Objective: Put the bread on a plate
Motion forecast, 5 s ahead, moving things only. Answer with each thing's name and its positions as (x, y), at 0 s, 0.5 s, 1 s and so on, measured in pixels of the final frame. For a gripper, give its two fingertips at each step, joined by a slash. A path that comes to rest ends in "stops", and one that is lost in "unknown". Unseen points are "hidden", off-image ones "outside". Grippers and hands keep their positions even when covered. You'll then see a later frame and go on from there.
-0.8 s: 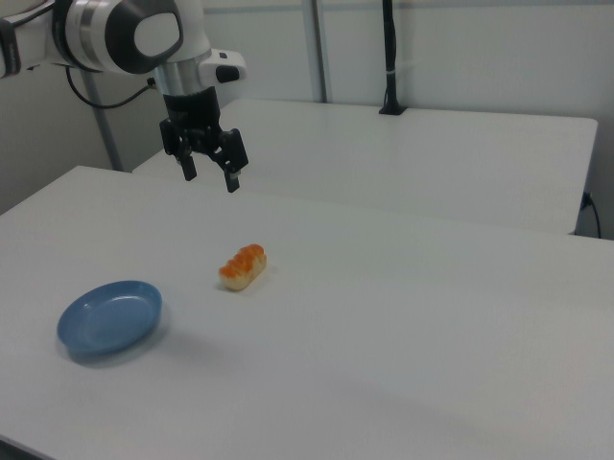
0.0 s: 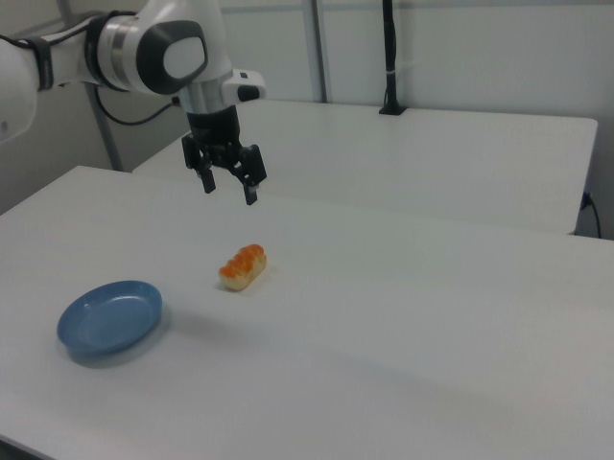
orange-topped bread: (243, 267) (243, 267) (243, 267) (243, 267) (244, 268) (216, 270) (168, 273) (121, 276) (98, 291) (93, 314) (92, 316)
gripper: (249, 201)/(211, 192) (276, 234)/(240, 224) (257, 258)/(223, 252) (253, 275)/(221, 268) (250, 278)/(229, 273) (252, 258)/(235, 254) (230, 249)/(212, 246) (133, 265)/(109, 264) (109, 290)/(76, 286) (162, 234)/(129, 226) (265, 207)/(230, 196)

